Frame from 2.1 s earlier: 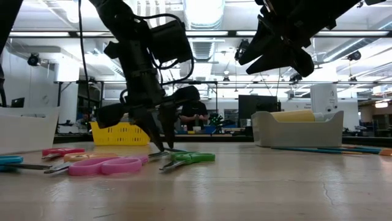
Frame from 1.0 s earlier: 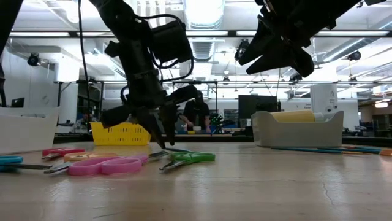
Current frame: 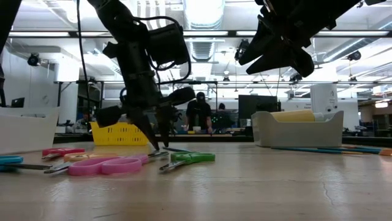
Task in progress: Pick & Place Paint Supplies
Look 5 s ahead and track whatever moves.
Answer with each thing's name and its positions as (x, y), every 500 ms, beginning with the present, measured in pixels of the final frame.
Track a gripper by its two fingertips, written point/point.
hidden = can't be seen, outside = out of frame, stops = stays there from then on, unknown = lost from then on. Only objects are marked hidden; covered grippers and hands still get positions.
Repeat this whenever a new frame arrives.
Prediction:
thin blue paintbrush: (179, 150) (179, 150) (179, 150) (179, 150) (179, 150) (179, 150) (178, 150) (177, 150) (176, 150) (177, 143) (165, 127)
robot's left gripper: (156, 151)/(164, 148) (167, 136)/(175, 132) (173, 133)/(180, 129) (163, 145)/(170, 141) (163, 151)/(170, 147) (158, 153)/(166, 150) (158, 153)/(160, 153) (159, 153)/(160, 153) (161, 150)/(162, 150) (164, 143)/(164, 143) (168, 125)/(169, 124)

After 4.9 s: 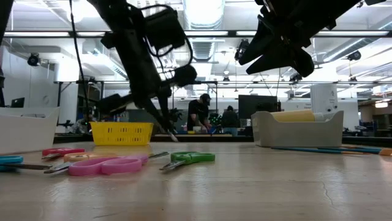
thin blue paintbrush: (170, 134) (148, 98) (86, 64) (35, 56) (10, 90) (8, 104) hidden hidden hidden hidden hidden
robot's left gripper: (168, 131)/(168, 130) (149, 97)/(150, 97) (109, 53)/(110, 53) (47, 55)/(47, 54) (19, 88)/(20, 88) (18, 103)/(19, 103) (23, 107)/(23, 107) (22, 121)/(22, 121) (20, 131)/(20, 131) stops

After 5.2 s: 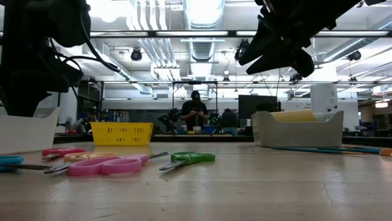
robot's left gripper: (22, 131)/(22, 131) (23, 130)/(26, 132) (22, 128)/(26, 130) (53, 96)/(59, 96) (144, 68)/(149, 65) (161, 69)/(163, 66) stops
robot's right gripper: (241, 64)/(247, 72) (241, 64)/(247, 72) (241, 64)/(247, 72) (241, 64)/(247, 72) (241, 64)/(247, 72) (241, 64)/(247, 72) (241, 64)/(247, 72) (241, 64)/(247, 72) (240, 63)/(246, 70) (266, 90)/(273, 96) (292, 112)/(299, 115)

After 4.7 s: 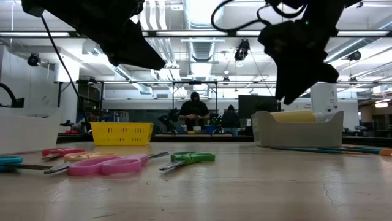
thin blue paintbrush: (314, 150) (314, 150) (314, 150) (313, 150) (313, 150) (289, 136) (235, 118) (196, 123) (171, 141) (167, 146) (167, 148)
robot's left gripper: (162, 67)/(164, 65) (161, 68)/(163, 65) (161, 68)/(163, 65) (161, 68)/(163, 65) (161, 68)/(163, 65) (161, 68)/(163, 66) (161, 68)/(163, 66) (161, 68)/(163, 66) (144, 88)/(145, 89) (133, 98)/(133, 100) (133, 98)/(133, 100)
robot's right gripper: (279, 100)/(286, 104) (304, 126)/(310, 127) (312, 153)/(318, 152) (311, 154)/(315, 154) (310, 154)/(310, 154) (291, 138)/(291, 139) (218, 106)/(219, 107) (186, 119)/(187, 120) (165, 137)/(166, 138) (169, 145)/(170, 146) (169, 149)/(170, 150)

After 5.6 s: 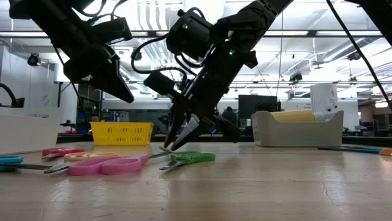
robot's left gripper: (133, 98)/(132, 100) (133, 98)/(132, 100) (133, 98)/(132, 100) (133, 99)/(132, 101) (132, 99)/(132, 101) (132, 99)/(132, 101) (132, 99)/(132, 101) (137, 99)/(143, 92) (149, 98)/(158, 92) (160, 130)/(170, 126) (156, 144)/(166, 141)
robot's right gripper: (166, 148)/(171, 150) (165, 143)/(173, 148) (180, 81)/(188, 86) (212, 11)/(214, 19) (251, 20)/(250, 27) (251, 17)/(251, 24) stops

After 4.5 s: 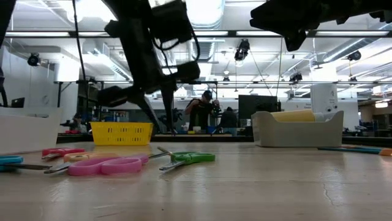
thin blue paintbrush: (167, 152) (167, 152) (167, 152) (164, 152) (163, 152) (150, 136) (110, 98) (68, 96) (26, 95) hidden hidden
robot's left gripper: (160, 130)/(170, 126) (156, 144)/(166, 141) (154, 151)/(165, 148) (158, 151)/(159, 151) (159, 150)/(160, 150) (150, 135)/(150, 135) (115, 99)/(116, 99) (64, 76)/(65, 76) (26, 82)/(27, 83) outside outside

